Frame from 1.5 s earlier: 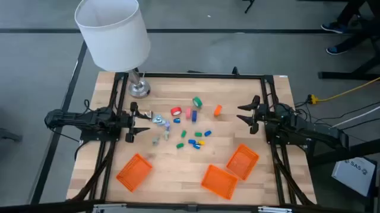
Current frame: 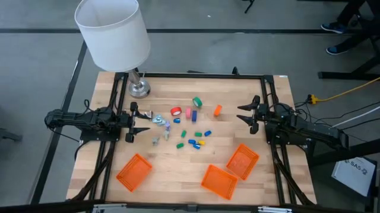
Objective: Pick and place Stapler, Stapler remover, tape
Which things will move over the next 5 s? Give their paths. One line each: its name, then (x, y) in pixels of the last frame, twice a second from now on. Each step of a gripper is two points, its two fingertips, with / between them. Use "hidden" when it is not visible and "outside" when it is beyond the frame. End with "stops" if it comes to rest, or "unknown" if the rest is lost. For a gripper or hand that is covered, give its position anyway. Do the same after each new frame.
robot's right gripper: (236, 115)/(237, 107) (236, 115)/(237, 107) (237, 114)/(238, 106) (250, 108)/(250, 99) (246, 125)/(245, 116) (228, 134)/(226, 125) (201, 129)/(199, 120) (208, 120)/(204, 112) (216, 113)/(211, 107) (220, 112)/(215, 106) (221, 112)/(215, 107)

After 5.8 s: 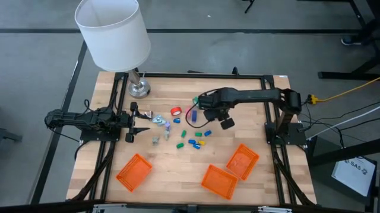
robot's right gripper: (220, 116)/(219, 113) (224, 139)/(224, 135) (238, 155)/(240, 151) (246, 158)/(248, 155) (246, 156)/(248, 153) (246, 155)/(248, 150) (247, 156)/(249, 151) (247, 156)/(249, 152) (246, 156)/(248, 152) (245, 159)/(249, 150) (239, 153)/(242, 144)

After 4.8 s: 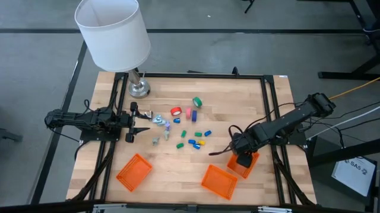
green tape roll: (197, 102) (197, 102) (197, 102) (197, 102) (197, 102) (197, 102) (197, 102) (197, 102) (197, 102) (198, 101) (199, 93)
robot's right gripper: (245, 157)/(248, 148) (227, 143)/(225, 134) (213, 127)/(210, 118) (199, 109)/(199, 99) (196, 99)/(199, 91) (197, 94)/(202, 88) (196, 99)/(201, 93) (194, 102)/(199, 97) (196, 102)/(199, 98) (198, 102)/(200, 99) (199, 94)/(201, 91)

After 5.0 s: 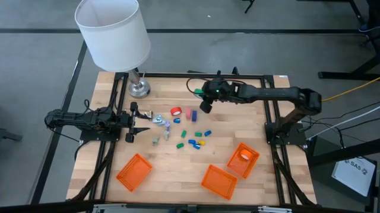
green tape roll: (199, 93) (211, 111) (222, 128) (233, 146) hidden hidden hidden hidden hidden (246, 160) (246, 160)
robot's right gripper: (199, 94)/(201, 91) (208, 103)/(209, 99) (220, 127)/(221, 123) (234, 150)/(235, 146) (244, 160)/(245, 156) (244, 161)/(246, 157) (243, 160)/(245, 156) (243, 159)/(245, 153) (243, 157)/(245, 148) (226, 143)/(225, 134) (215, 137)/(213, 128)

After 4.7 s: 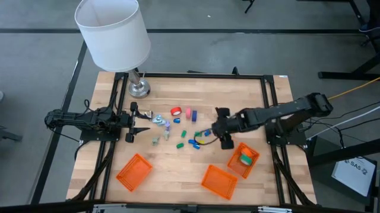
robot's right gripper: (215, 135)/(214, 126) (218, 138)/(217, 132) (237, 161)/(237, 161) (245, 168)/(245, 167) (246, 160)/(246, 159) (239, 154)/(239, 154) (217, 136)/(216, 135) (201, 129)/(199, 123) (195, 120)/(194, 114) (197, 121)/(198, 115) (199, 128)/(196, 122)

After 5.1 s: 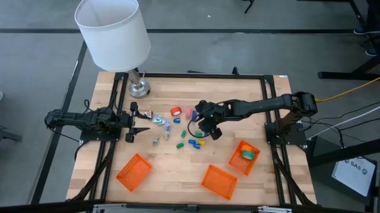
blue tape roll: (194, 116) (194, 116) (193, 116) (193, 116) (192, 117) (198, 116) (208, 124) (221, 149) hidden hidden hidden
robot's right gripper: (199, 127)/(196, 121) (200, 116)/(196, 113) (196, 116)/(191, 113) (194, 116)/(190, 113) (195, 117)/(193, 115) (199, 117)/(199, 113) (211, 124)/(213, 121) (224, 149)/(227, 146) (243, 149)/(246, 147) (245, 156)/(248, 153) (246, 155)/(248, 152)

